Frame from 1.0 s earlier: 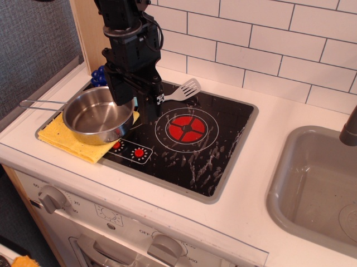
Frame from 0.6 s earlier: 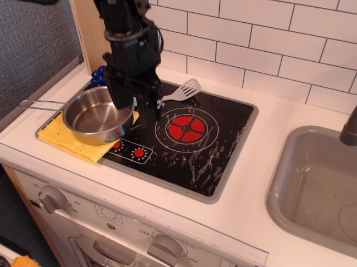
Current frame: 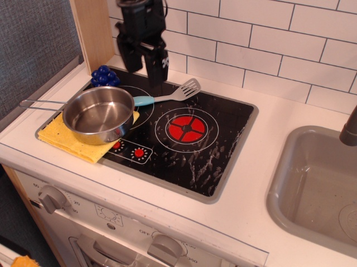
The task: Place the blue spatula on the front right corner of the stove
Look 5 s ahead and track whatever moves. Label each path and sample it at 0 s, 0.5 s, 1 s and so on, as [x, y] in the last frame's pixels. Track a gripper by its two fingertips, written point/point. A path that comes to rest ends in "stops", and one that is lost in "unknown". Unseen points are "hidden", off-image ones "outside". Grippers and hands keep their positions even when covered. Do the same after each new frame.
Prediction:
spatula with blue handle: [168, 95] [168, 95] [168, 95] [170, 95] [171, 96] [189, 100] [209, 127] [210, 166] [216, 180] stops
black robot gripper: [133, 71]/[156, 87] [137, 81]/[155, 97] [138, 101]/[155, 117] [143, 103]/[155, 114] [149, 106]/[156, 111] [168, 110]/[178, 116] [185, 141]/[198, 148] [184, 183]/[203, 194] [186, 194]/[210, 207] [168, 178]/[210, 195] [115, 109]/[156, 121]

